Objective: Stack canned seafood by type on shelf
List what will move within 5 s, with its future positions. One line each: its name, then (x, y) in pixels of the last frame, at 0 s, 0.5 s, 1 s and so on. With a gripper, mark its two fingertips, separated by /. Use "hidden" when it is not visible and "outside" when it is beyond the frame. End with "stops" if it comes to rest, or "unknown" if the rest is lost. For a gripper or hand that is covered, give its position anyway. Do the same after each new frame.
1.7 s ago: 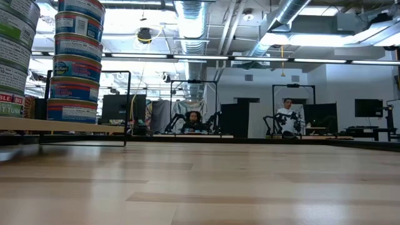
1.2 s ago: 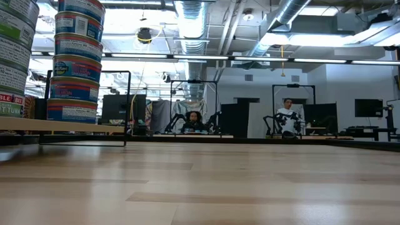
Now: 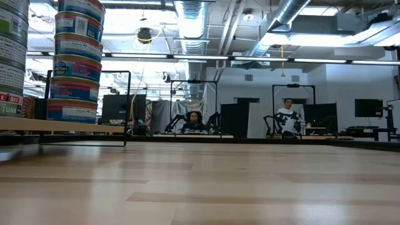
robot's right gripper: outside outside outside outside outside outside outside/(212, 3) outside/(228, 6) outside outside outside

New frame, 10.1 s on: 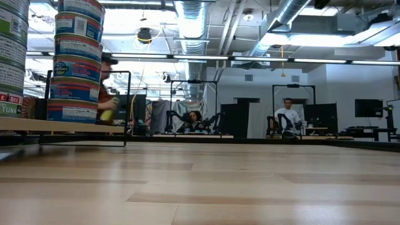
robot's right gripper: outside outside outside outside outside outside outside outside outside (380, 34)/(334, 46) (308, 68)/(302, 72)

